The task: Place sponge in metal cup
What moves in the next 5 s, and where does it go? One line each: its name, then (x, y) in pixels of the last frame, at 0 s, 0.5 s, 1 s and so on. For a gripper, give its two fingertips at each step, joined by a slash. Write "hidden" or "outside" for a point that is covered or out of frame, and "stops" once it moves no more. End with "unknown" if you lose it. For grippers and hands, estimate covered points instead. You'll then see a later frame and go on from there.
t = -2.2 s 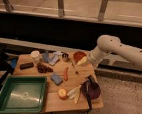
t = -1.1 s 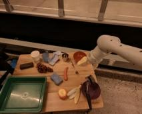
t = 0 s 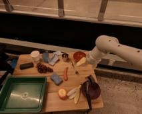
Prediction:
robot's right gripper: (78, 66)/(92, 68) (72, 69)/(86, 69) (60, 70)/(74, 69) (56, 71)/(70, 69) (54, 72)/(67, 69) (51, 73)/(63, 70) (50, 74)/(62, 71) (50, 75)/(61, 72) (49, 75)/(61, 72) (50, 77)/(61, 73) (51, 78)/(62, 75)

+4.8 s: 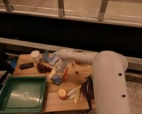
blue sponge: (57, 79) (56, 79) (54, 81) (54, 81) (54, 77) (57, 69) (62, 63) (65, 58) (69, 50) stops
robot's right gripper: (51, 77)/(62, 74) (52, 78)/(62, 75) (55, 78)/(59, 77) (57, 78)/(57, 78) (57, 74)/(58, 74) (62, 65)/(63, 65) (66, 61)/(67, 61) (67, 59)/(68, 59) (73, 49)/(74, 49) stops

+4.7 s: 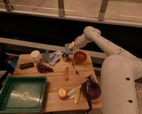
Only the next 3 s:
blue sponge: (69, 49) (68, 50) (66, 52) (65, 53) stops
robot's right gripper: (73, 48)/(74, 48) (72, 49)/(73, 50) (71, 52)/(72, 52) (68, 52)/(71, 53) (65, 52)/(73, 54) (65, 50)/(74, 52) (67, 45)/(77, 47)

